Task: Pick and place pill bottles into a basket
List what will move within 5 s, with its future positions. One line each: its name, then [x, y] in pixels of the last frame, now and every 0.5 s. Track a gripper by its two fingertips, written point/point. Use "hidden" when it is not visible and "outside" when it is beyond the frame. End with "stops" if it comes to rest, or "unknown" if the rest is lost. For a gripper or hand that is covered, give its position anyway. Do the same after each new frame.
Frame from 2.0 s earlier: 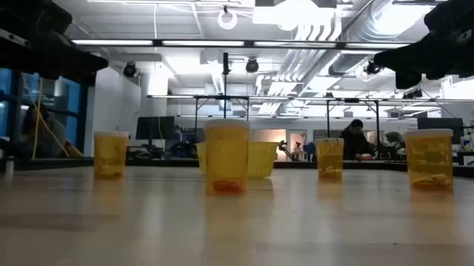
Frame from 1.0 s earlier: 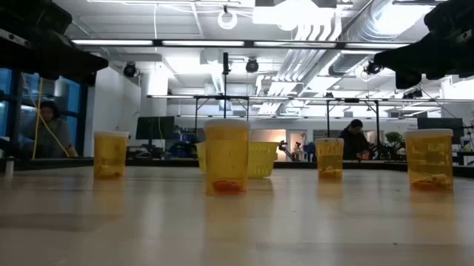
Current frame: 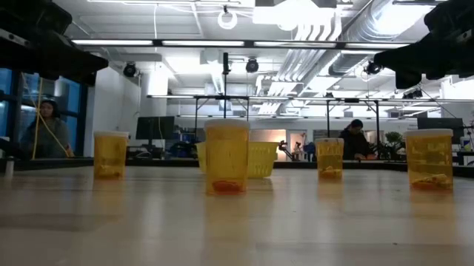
robot's left gripper: [109, 66]/[106, 65] [109, 66]/[106, 65] [109, 66]/[106, 65] [109, 66]/[106, 65] [109, 66]/[106, 65] [109, 66]/[106, 65] [109, 66]/[106, 65] [113, 64]/[111, 63] [122, 40]/[120, 37] [124, 25]/[112, 5] [124, 25]/[112, 4]
robot's right gripper: [375, 59]/[375, 59] [375, 59]/[375, 59] [375, 59]/[375, 59] [375, 59]/[375, 59] [375, 59]/[375, 59] [375, 59]/[375, 59] [375, 59]/[375, 59] [374, 49]/[374, 49] [374, 27]/[374, 28] [361, 11]/[354, 22] outside/[344, 6]

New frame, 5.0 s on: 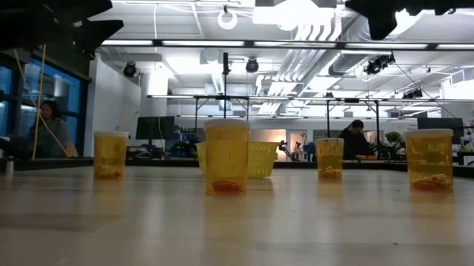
robot's left gripper: [124, 25]/[112, 4] [125, 30]/[117, 12] [125, 31]/[118, 14] [125, 33]/[118, 15] [126, 37]/[119, 19] stops
robot's right gripper: outside/[344, 6] [385, 22]/[369, 47] [402, 60]/[391, 83] [406, 79]/[402, 99] outside/[460, 106] outside outside/[447, 154] [465, 150]/[429, 157] [436, 150]/[408, 154] [444, 151]/[411, 155] [440, 151]/[412, 155]

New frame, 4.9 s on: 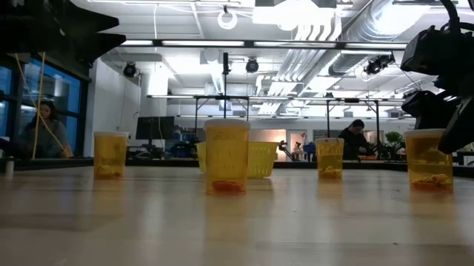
amber pill bottle with white cap: [430, 160] [429, 159] [420, 154] [370, 125] [320, 96] [270, 66] [256, 90] [249, 115] [251, 138] [253, 146] [251, 154]
robot's left gripper: [126, 39]/[119, 22] [126, 39]/[119, 22] [126, 39]/[119, 22] [126, 39]/[119, 22] [126, 38]/[119, 21] [126, 42]/[119, 26] [127, 49]/[120, 34] [127, 53]/[120, 39] [127, 53]/[120, 39] [127, 52]/[120, 37] [127, 47]/[120, 31]
robot's right gripper: [441, 151]/[412, 155] [437, 152]/[415, 155] [423, 146]/[406, 149] [339, 97]/[338, 106] [299, 69]/[302, 79] [267, 59]/[272, 67] [245, 77]/[251, 83] [244, 113]/[251, 118] [244, 130]/[252, 134] [247, 133]/[255, 136] [247, 133]/[256, 137]

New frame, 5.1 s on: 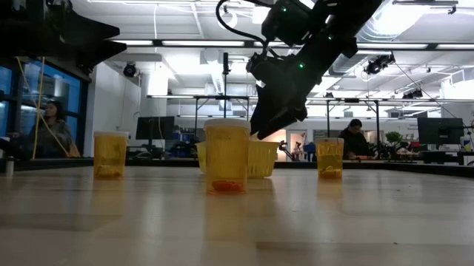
robot's right gripper: [248, 133]/[257, 138] [245, 116]/[256, 118] [290, 87]/[299, 88] [343, 91]/[352, 90] [366, 137]/[373, 133] [360, 178]/[371, 178] [340, 169]/[351, 164] [325, 165]/[338, 161] [318, 163]/[331, 160] [313, 159]/[325, 156] [314, 157]/[325, 156]

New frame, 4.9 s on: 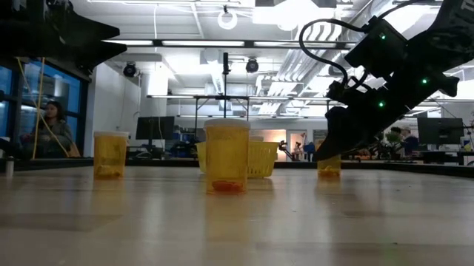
amber pill bottle with white cap: [328, 158] [329, 158] [318, 149] [289, 118] [265, 103] [241, 115] hidden hidden hidden hidden hidden
robot's right gripper: [314, 159]/[324, 157] [314, 157]/[324, 156] [308, 151]/[318, 152] [274, 116]/[283, 117] [251, 99]/[259, 102] [228, 110]/[236, 113] [224, 134]/[231, 136] [223, 135]/[231, 137] [224, 136]/[232, 138] [223, 136]/[233, 139] [213, 121]/[225, 125]

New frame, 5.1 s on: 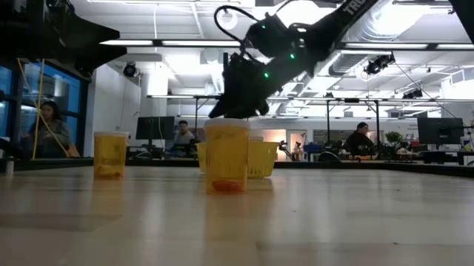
robot's right gripper: [210, 115]/[222, 120] [225, 68]/[235, 74] [298, 24]/[306, 31] [408, 9]/[397, 31] outside outside outside outside outside outside outside

